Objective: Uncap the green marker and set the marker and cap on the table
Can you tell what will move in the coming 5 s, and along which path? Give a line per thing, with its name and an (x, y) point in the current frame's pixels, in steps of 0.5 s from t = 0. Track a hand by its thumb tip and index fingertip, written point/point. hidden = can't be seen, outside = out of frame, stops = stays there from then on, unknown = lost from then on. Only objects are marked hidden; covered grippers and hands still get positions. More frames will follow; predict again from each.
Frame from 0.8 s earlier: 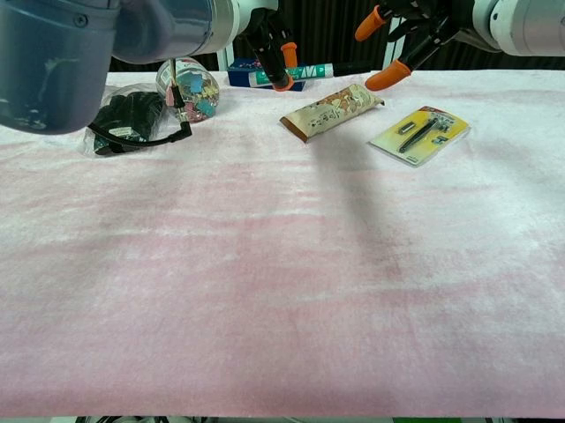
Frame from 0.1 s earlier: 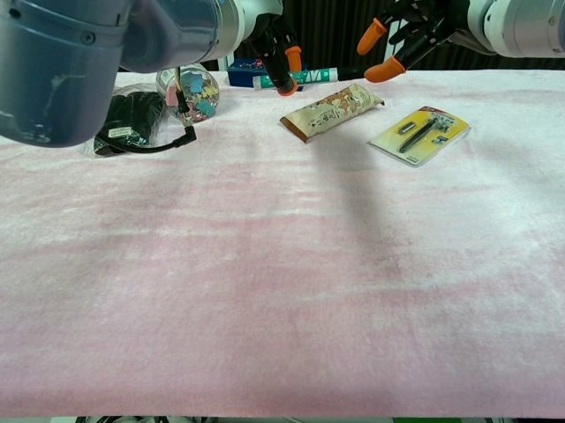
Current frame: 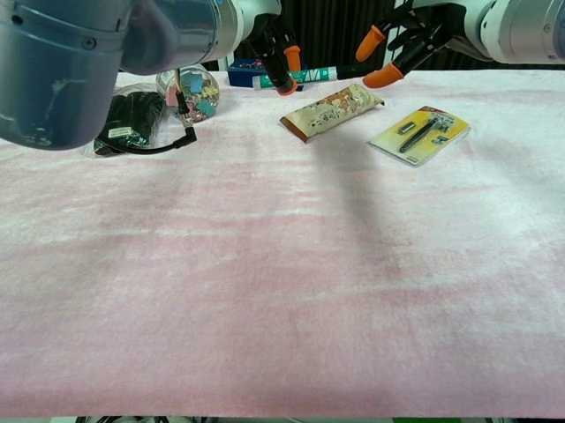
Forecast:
green and white marker: (302, 77) (304, 78) (303, 79) (302, 78) (301, 77) (290, 75) (254, 109) (220, 160) (212, 186) stops
black marker cap: (356, 71) (358, 72) (358, 72) (356, 71) (364, 67) (394, 60) (414, 96) (392, 159) (381, 197) stops
left robot hand: (292, 87)/(295, 71) (295, 88)/(298, 71) (294, 89)/(297, 73) (293, 89)/(296, 73) (292, 88)/(294, 72) (280, 85)/(283, 69) (241, 119)/(246, 102) (204, 169)/(211, 153) (200, 203)/(218, 144) (175, 129)/(202, 40) outside
right robot hand: (365, 82)/(358, 59) (364, 78)/(359, 63) (365, 78)/(363, 65) (364, 76)/(364, 64) (371, 72)/(372, 62) (401, 65)/(403, 55) (421, 101)/(422, 91) (400, 165)/(402, 154) (389, 201)/(388, 151) (521, 116)/(525, 39) outside

